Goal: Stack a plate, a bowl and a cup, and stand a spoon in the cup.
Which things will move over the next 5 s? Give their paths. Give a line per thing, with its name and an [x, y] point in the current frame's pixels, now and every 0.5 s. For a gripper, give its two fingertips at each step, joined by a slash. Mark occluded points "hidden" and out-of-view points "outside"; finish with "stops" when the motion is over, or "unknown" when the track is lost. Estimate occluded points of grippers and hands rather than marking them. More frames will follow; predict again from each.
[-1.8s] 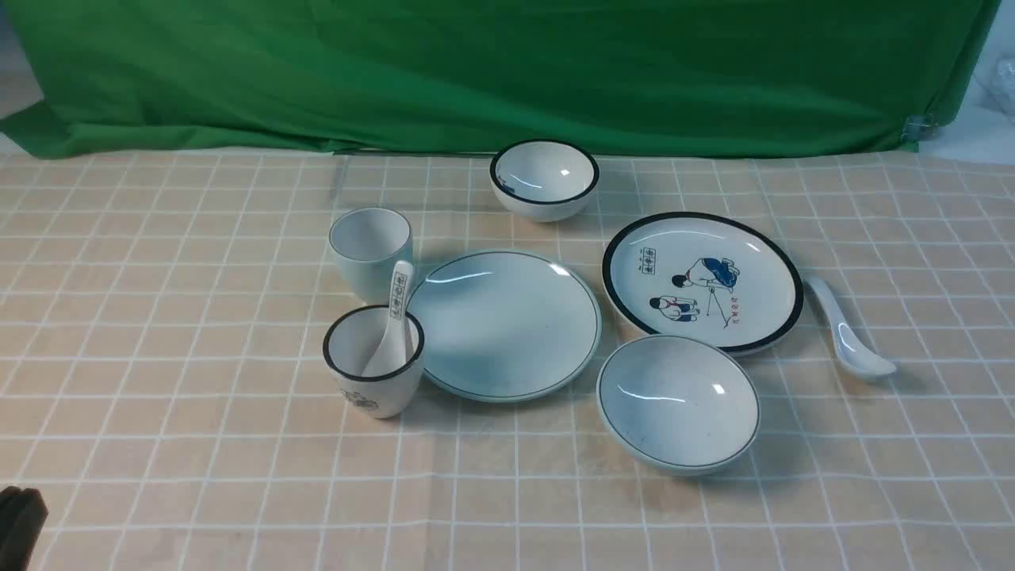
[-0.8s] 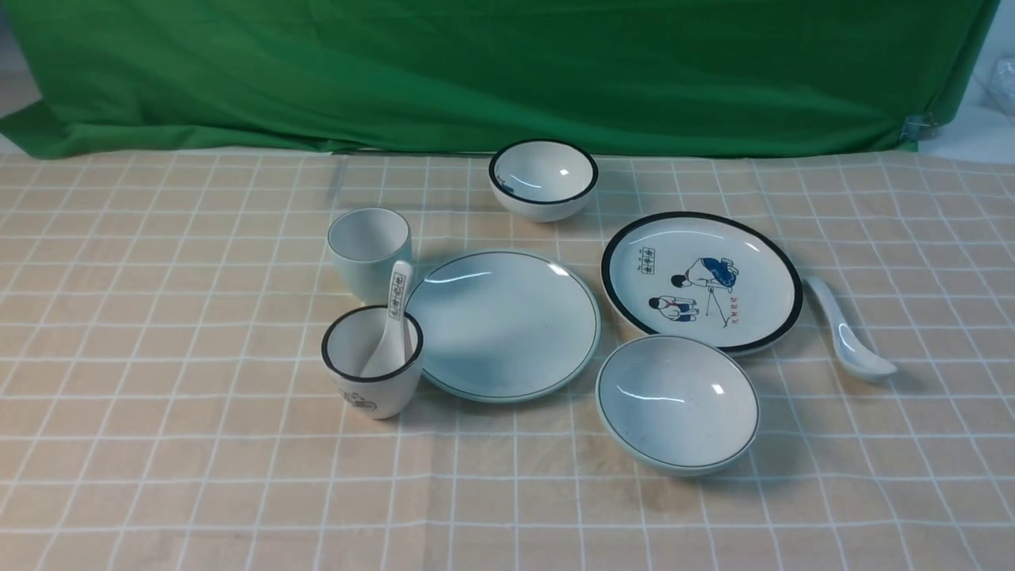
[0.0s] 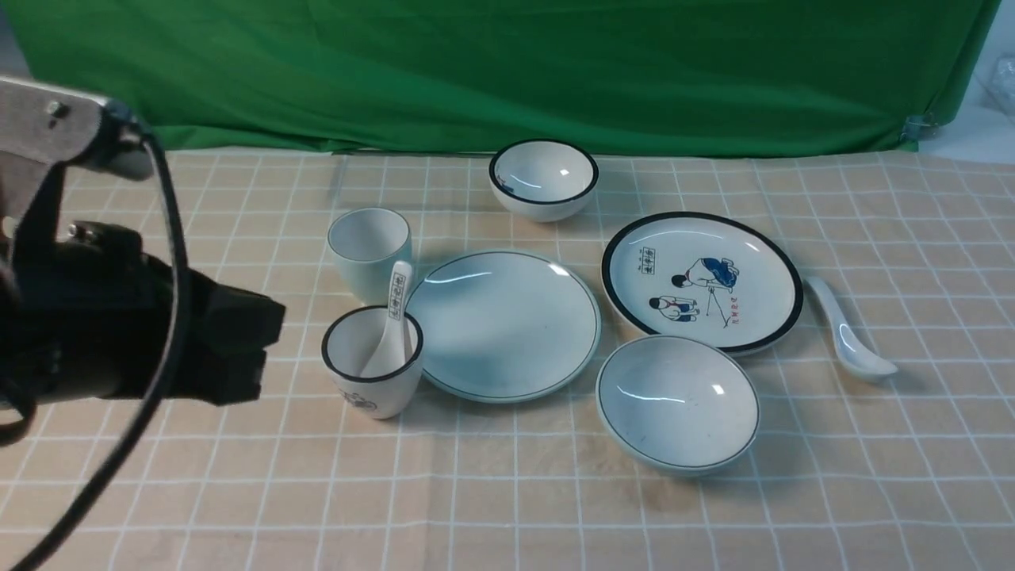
pale blue bowl: [679, 404] [679, 404] [679, 404] [679, 404] [600, 341] [535, 292] [523, 299] [511, 306] stops
pale blue cup: [371, 254] [371, 254] [371, 254] [371, 254] [371, 254] [371, 254] [371, 254] [371, 254] [368, 254] [374, 233] [423, 159]
robot's left gripper: [269, 318]/[272, 320] [271, 303]/[274, 305] [222, 301]/[226, 304] [193, 343]/[196, 347] [182, 340]/[186, 343] [164, 319]/[167, 322] [188, 317]/[191, 320] [350, 258]/[352, 260] [387, 202]/[411, 228] [391, 267]/[396, 272] [512, 190]/[515, 193]
robot's right gripper: outside [998, 472]/outside [667, 445]/[699, 404] [629, 476]/[647, 444] [561, 340]/[567, 331] [488, 342]/[493, 334] [476, 371]/[503, 331] [623, 287]/[626, 282] [763, 415]/[767, 409] [819, 466]/[825, 457] [854, 445]/[861, 435]

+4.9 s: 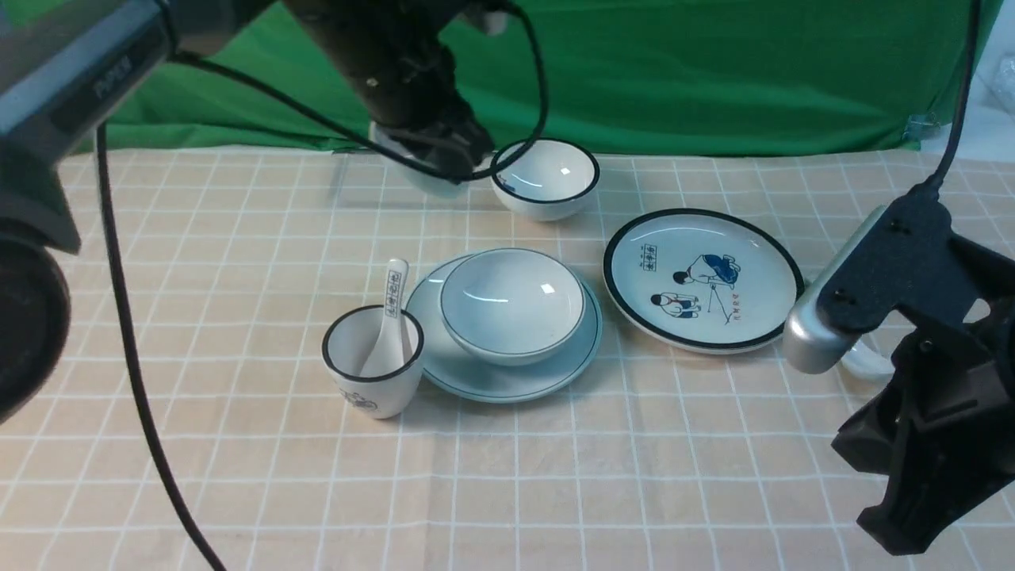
pale blue cup: [417, 149] [448, 197] [478, 244] [509, 292] stops
plain ceramic spoon: [850, 333] [850, 333] [850, 333] [850, 333] [850, 333] [851, 333] [833, 319] [717, 239] [515, 186] [511, 224] [507, 243]
robot's left gripper: [469, 177]/[472, 179] [561, 283]/[563, 286] [530, 317]/[533, 321] [538, 296]/[571, 332] [542, 158]/[544, 158] [386, 168]/[386, 168] [381, 183]/[381, 183] [350, 179]/[350, 179] [349, 179]/[349, 179] [352, 163]/[352, 163] [252, 117]/[252, 117]
robot's right gripper: [847, 448]/[854, 438] [917, 453]/[925, 443] [933, 479]/[944, 467] [934, 385]/[1002, 354] [843, 309]/[892, 301] [808, 308]/[845, 303] [814, 312]/[830, 309] [681, 183]/[701, 178] [497, 127]/[518, 121] [495, 174]/[513, 170] [520, 164]/[563, 152]

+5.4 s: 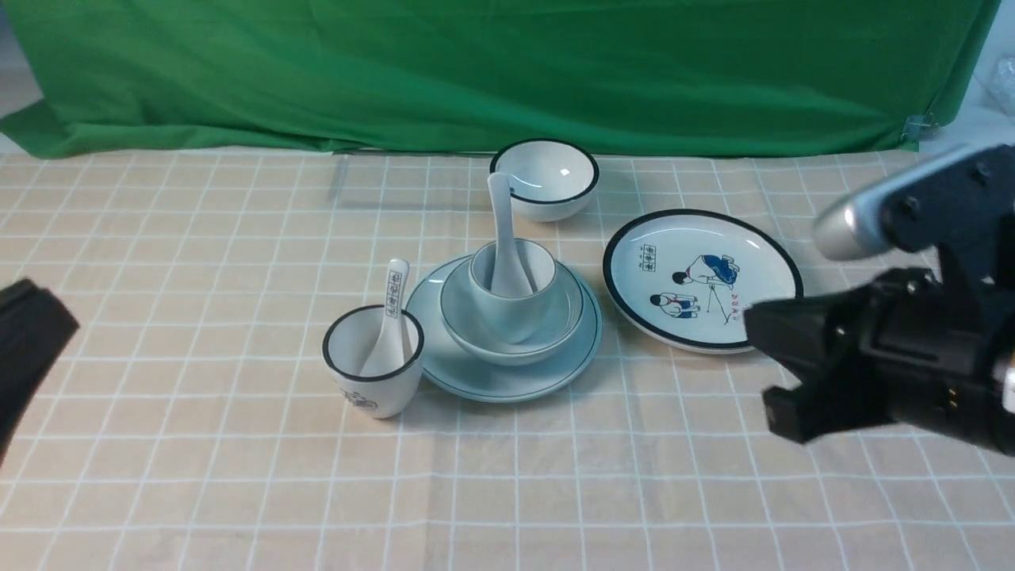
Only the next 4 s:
robot's left gripper: [45, 305]/[45, 305] [207, 543]/[207, 544] outside outside outside [26, 451]/[27, 451] [18, 501]/[19, 501] stops
robot's right gripper: [756, 317]/[760, 316] [827, 367]/[841, 360] outside outside outside outside outside stops

